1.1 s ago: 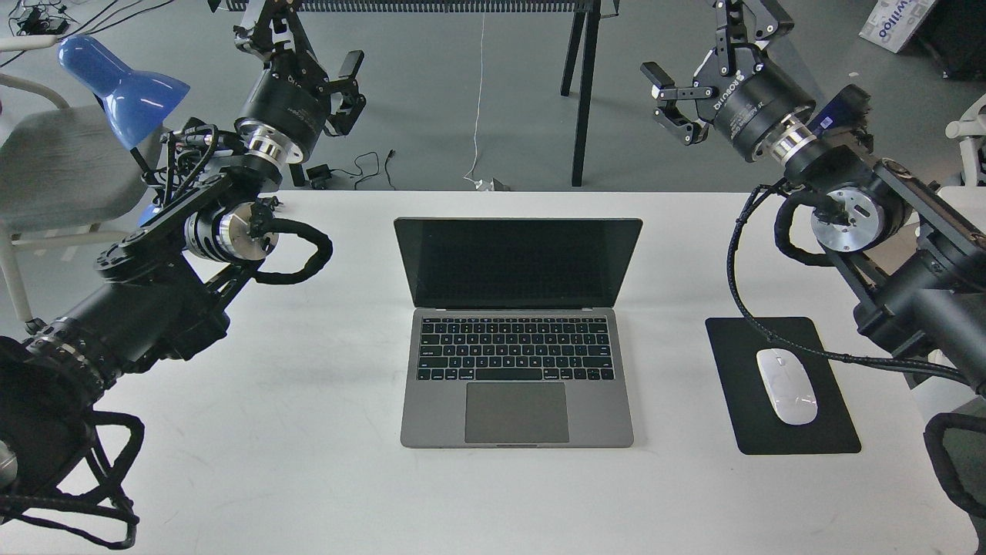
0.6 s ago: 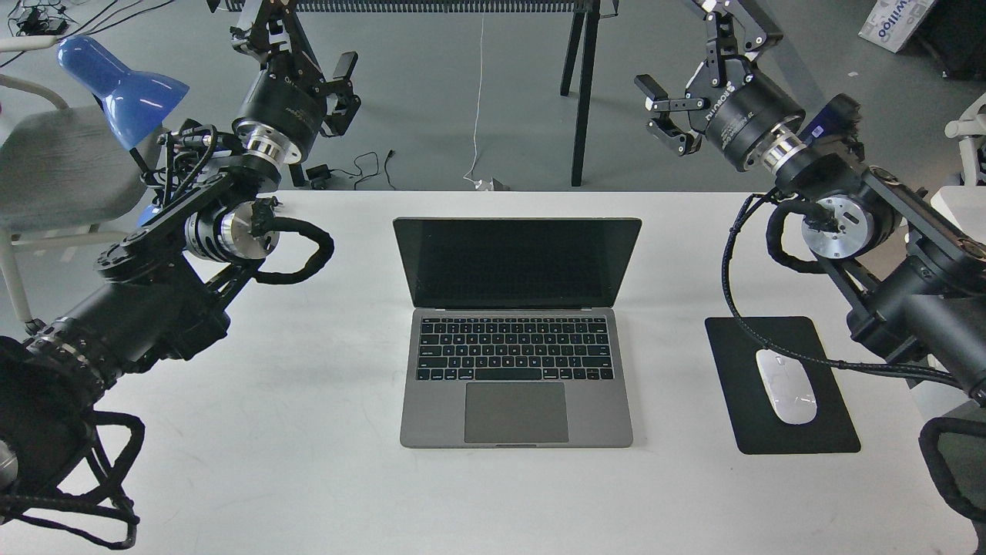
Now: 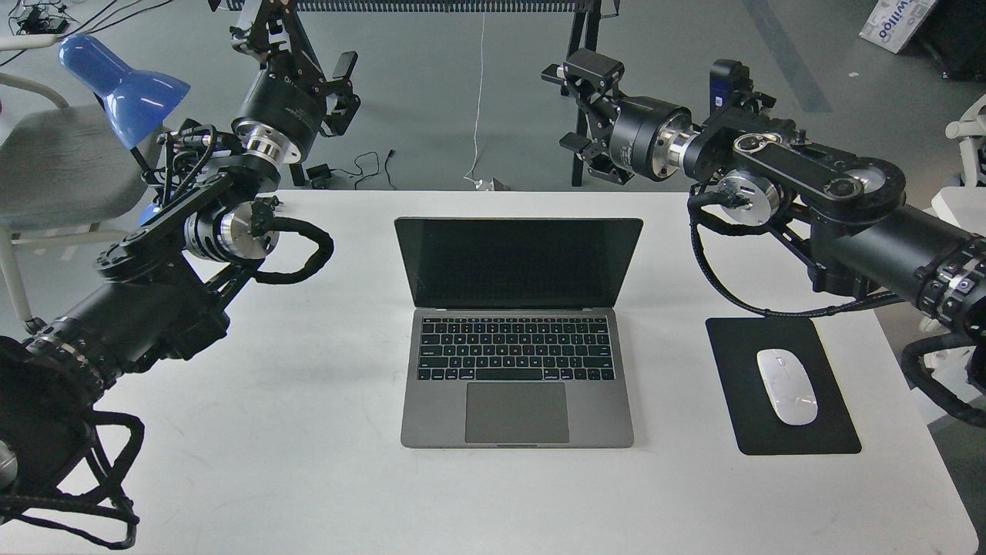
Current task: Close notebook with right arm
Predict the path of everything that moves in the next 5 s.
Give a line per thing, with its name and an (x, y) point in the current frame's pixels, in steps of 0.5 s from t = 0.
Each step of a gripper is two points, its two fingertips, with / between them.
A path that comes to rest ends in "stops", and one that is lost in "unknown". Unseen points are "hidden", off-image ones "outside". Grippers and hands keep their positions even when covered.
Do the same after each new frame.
grey laptop: (518, 331) (518, 333) (518, 348) (518, 367) (517, 378) stops
robot's right gripper: (549, 71)/(564, 134) (522, 150)/(560, 192) (498, 211)/(543, 245) (487, 291)/(536, 316) (484, 375)/(536, 388) (487, 415)/(541, 424) (480, 362)/(533, 373) (511, 80)/(547, 131) outside/(631, 54) outside/(638, 78) outside/(629, 76)

